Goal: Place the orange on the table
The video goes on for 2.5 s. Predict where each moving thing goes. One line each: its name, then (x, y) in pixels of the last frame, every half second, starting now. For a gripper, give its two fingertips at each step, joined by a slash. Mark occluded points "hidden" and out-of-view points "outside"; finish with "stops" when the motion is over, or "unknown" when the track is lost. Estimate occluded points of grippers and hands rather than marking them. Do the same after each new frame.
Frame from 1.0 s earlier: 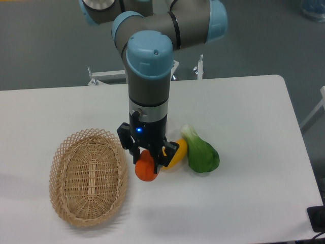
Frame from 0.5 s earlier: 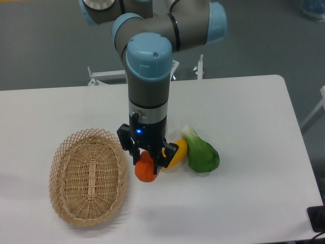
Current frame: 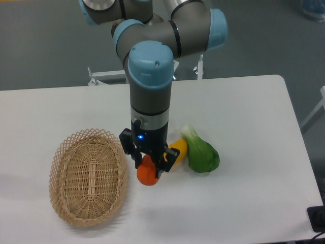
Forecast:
orange: (148, 171) (158, 193) (162, 193) (163, 193) (162, 194) (160, 194)
gripper: (157, 176)/(139, 168) (167, 196)/(150, 188) (173, 202)/(158, 195) (172, 194)/(157, 188) (169, 195)/(154, 188) (170, 196)/(151, 187)

